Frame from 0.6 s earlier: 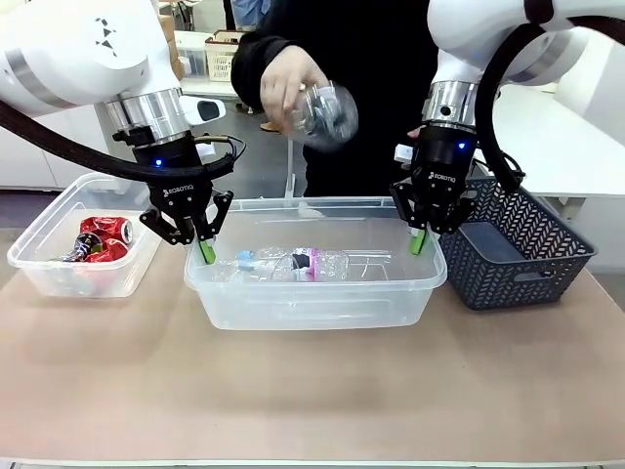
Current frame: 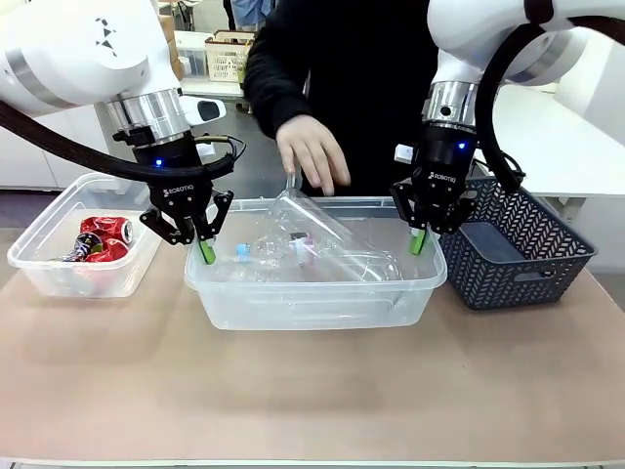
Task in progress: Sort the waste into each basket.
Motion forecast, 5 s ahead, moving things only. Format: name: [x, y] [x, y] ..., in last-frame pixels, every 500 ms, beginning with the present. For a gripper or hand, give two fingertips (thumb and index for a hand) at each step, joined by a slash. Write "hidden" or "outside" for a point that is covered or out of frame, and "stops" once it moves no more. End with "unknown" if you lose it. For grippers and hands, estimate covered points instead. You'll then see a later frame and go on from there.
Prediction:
large clear plastic tub: [315, 264] [315, 264] [314, 259] [305, 235] [297, 211] [297, 208] [298, 209] [296, 208] [298, 210] stops
large clear plastic bottle: [335, 246] [328, 254] [322, 256] [315, 233] [308, 210] [309, 207] [309, 207] [309, 206] [311, 211] [312, 215] [311, 216]
small bottle with blue label: [250, 268] [249, 268] [248, 263] [245, 237] [241, 212] [243, 209] [243, 209] [244, 208] [247, 210] stops
small bottle with pink label: [318, 255] [318, 255] [317, 251] [308, 228] [300, 206] [300, 204] [300, 204] [300, 203] [301, 206] stops
hand on the left: [346, 181]/[329, 193] [300, 177]/[284, 187] [263, 173]/[247, 183] [259, 164]/[247, 185] [255, 155]/[246, 186] [254, 157]/[248, 189] [253, 157]/[248, 190] [253, 157]/[250, 189] [254, 159]/[251, 191] stops
hand on the right: outside outside [338, 150]/[329, 161] [348, 155]/[337, 180] [357, 159]/[345, 199] [360, 160]/[348, 205] [360, 160]/[348, 205] [359, 158]/[349, 204] [360, 161]/[350, 207] stops
robot's left gripper: [211, 262]/[208, 262] [211, 262]/[208, 262] [211, 262]/[208, 262] [213, 255]/[211, 255] [213, 199]/[211, 200] [215, 206]/[213, 206] [215, 205]/[213, 205] [222, 198]/[206, 201] [218, 160]/[176, 171] [226, 150]/[183, 172] [224, 147]/[180, 168]
robot's right gripper: [418, 255]/[415, 255] [418, 255]/[415, 255] [418, 255]/[415, 255] [414, 250]/[411, 249] [379, 207]/[376, 207] [381, 209]/[379, 209] [381, 209]/[379, 209] [392, 192]/[360, 178] [414, 175]/[383, 154] [420, 178]/[392, 149] [421, 182]/[391, 154]

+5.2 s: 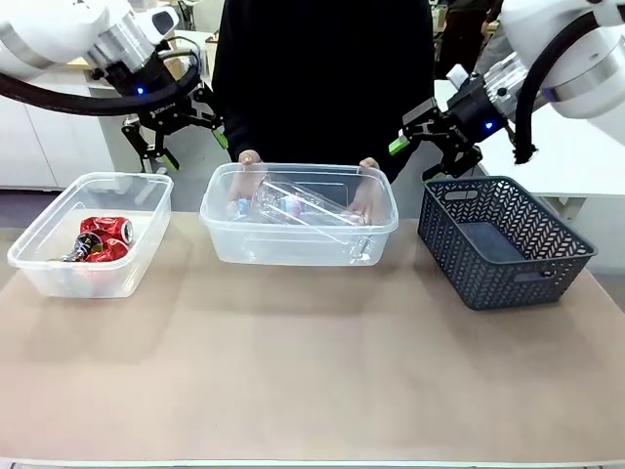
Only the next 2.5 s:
large clear plastic tub: [299, 214] [298, 211] [302, 196] [269, 200] [219, 230] [208, 236]
large clear plastic bottle: [311, 216] [310, 213] [311, 200] [266, 202] [211, 233] [203, 237]
small bottle with blue label: [248, 213] [247, 210] [263, 193] [273, 183] [256, 205] [251, 212]
small bottle with pink label: [302, 209] [301, 206] [309, 193] [293, 199] [253, 236] [242, 242]
hand on the left: [255, 161]/[252, 193] [254, 160]/[251, 191] [257, 149]/[254, 178] [244, 152]/[232, 169] [245, 169]/[237, 184] outside
hand on the right: [361, 166]/[349, 211] [360, 163]/[347, 207] [362, 154]/[351, 200] [336, 179]/[330, 227] [287, 227]/[280, 252] [342, 188]/[334, 198]
robot's left gripper: [225, 147]/[180, 168] [207, 116]/[167, 147] [80, 88]/[85, 153] [89, 87]/[92, 152] stops
robot's right gripper: [421, 181]/[391, 152] [444, 135]/[437, 81] [586, 157]/[623, 83] [577, 161]/[612, 89] stops

